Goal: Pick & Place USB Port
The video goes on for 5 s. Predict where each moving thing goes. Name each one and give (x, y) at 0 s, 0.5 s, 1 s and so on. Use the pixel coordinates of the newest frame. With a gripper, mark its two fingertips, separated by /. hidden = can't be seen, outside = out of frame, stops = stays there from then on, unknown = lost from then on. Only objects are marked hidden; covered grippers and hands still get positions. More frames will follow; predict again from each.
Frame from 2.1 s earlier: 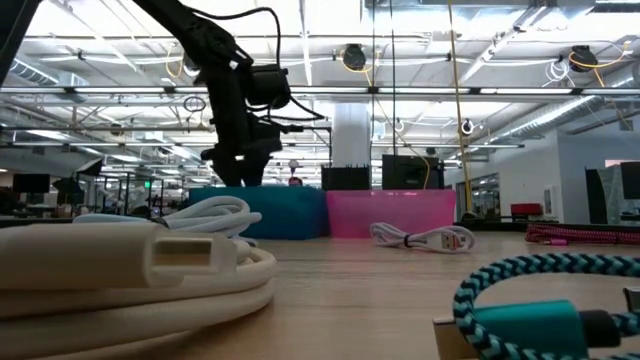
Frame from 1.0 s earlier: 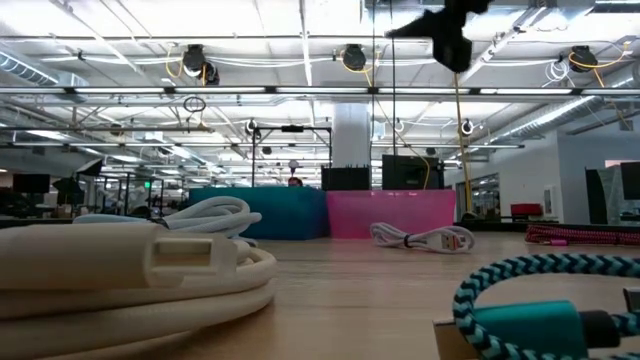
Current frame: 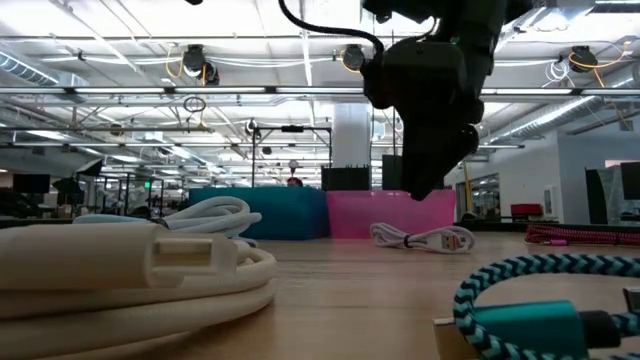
pale pink USB cable with black tie: (422, 238) (414, 237) (376, 152) (346, 56) (397, 136) (425, 194) (402, 214) (388, 220) stops
robot's left gripper: (202, 6)/outside outside outside outside outside outside outside outside outside outside outside
robot's right gripper: (408, 193)/(419, 200) (406, 250)/(417, 247) (379, 224)/(381, 226) (359, 61)/(362, 63) (406, 142)/(409, 143) (424, 183)/(427, 184) (414, 188)/(427, 192) (332, 65)/(337, 84) outside outside outside

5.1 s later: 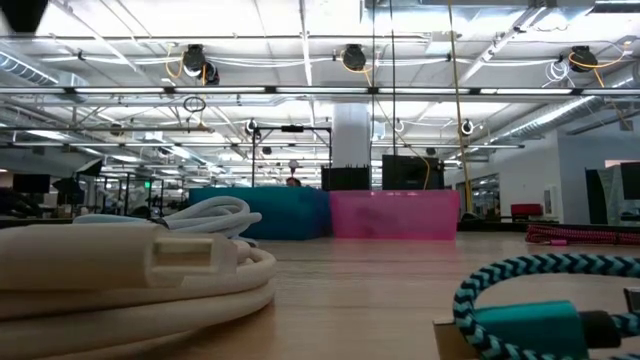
light blue USB cable: (163, 233) (163, 233) (163, 233) (160, 220) (151, 187) (193, 127) (266, 128) (260, 180) (258, 185) (265, 188) (268, 189)
robot's left gripper: (30, 40)/outside (122, 130)/(62, 141) (128, 209)/(74, 220) (135, 237)/(90, 246) (110, 261)/(106, 263) (225, 72)/(228, 69) (298, 101)/(301, 99) (298, 174)/(301, 172) (283, 186)/(296, 180) (273, 128)/(293, 119) outside
robot's right gripper: outside (418, 6)/(413, 15) outside outside outside outside outside outside outside outside outside

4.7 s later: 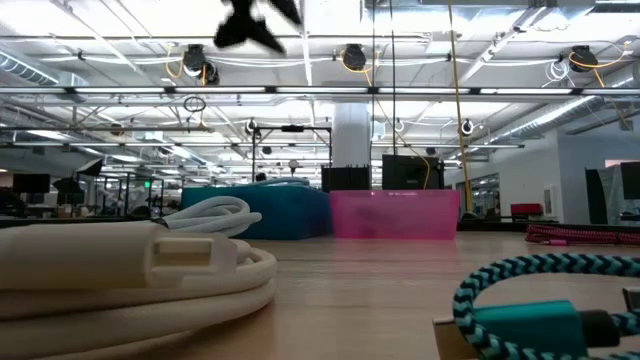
white bundled USB cable: (176, 230) (176, 230) (176, 230) (176, 230) (165, 225) (110, 200) (206, 147) (297, 139) (346, 123) (341, 69) (309, 12)
robot's left gripper: (285, 60)/(300, 36) outside (86, 146)/(75, 112) (142, 195)/(140, 165) (150, 226)/(152, 206) (113, 244)/(112, 243) (282, 91)/(285, 87) (317, 143)/(319, 142) (375, 142)/(377, 140) (361, 53)/(362, 51) outside
robot's right gripper: outside outside outside outside outside outside outside outside outside (390, 4)/(399, 17) outside

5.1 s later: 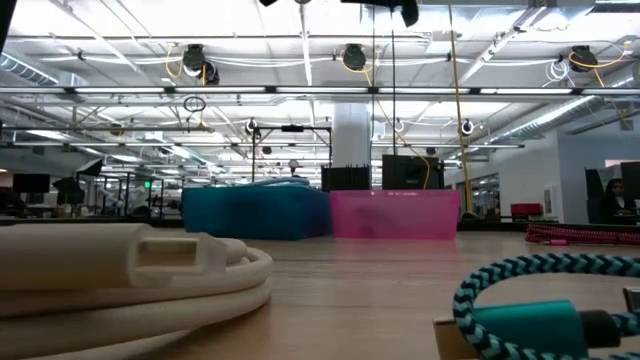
white bundled USB cable: (303, 1) (305, 6) (303, 1) (300, 0) hidden hidden hidden (412, 185) (412, 201) (409, 210) (405, 215)
robot's left gripper: outside (324, 1)/outside outside outside (227, 41)/(232, 18) (208, 21)/(213, 5) (199, 17)/(203, 1) (196, 7)/outside stops
robot's right gripper: outside outside outside outside outside (357, 72)/(358, 73) (395, 177)/(395, 177) (410, 191)/(409, 191) (440, 195)/(432, 191) (414, 168)/(405, 151) (302, 29)/(321, 43)

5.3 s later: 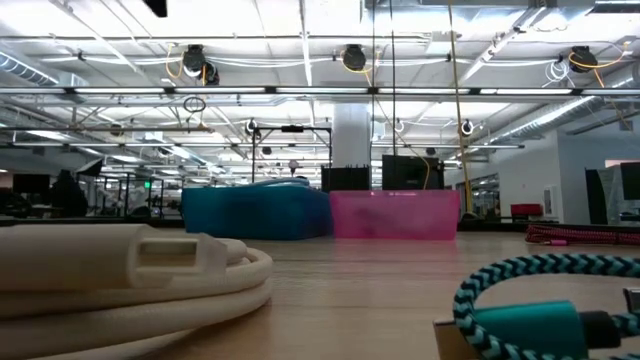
pink and black braided cable: (586, 235) (586, 235) (586, 235) (586, 235) (586, 235) (582, 234) (510, 205) (421, 168) (394, 192) (403, 204) (404, 213)
robot's left gripper: (166, 18)/outside outside outside outside outside outside outside outside outside outside outside
robot's right gripper: outside outside outside outside outside outside (474, 92)/(474, 93) (399, 90)/(399, 90) (395, 187)/(395, 187) (393, 177)/(400, 182) (343, 49)/(348, 68)

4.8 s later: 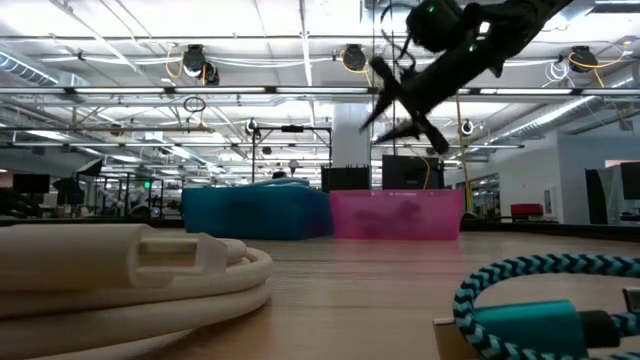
teal and black braided cable: (545, 308) (545, 308) (545, 308) (545, 308) (545, 308) (545, 308) (545, 308) (545, 308) (510, 267) (423, 165) (354, 83)
robot's right gripper: (364, 134)/(374, 146) outside outside outside outside outside outside outside outside (346, 36)/(346, 37) (358, 98)/(358, 98)

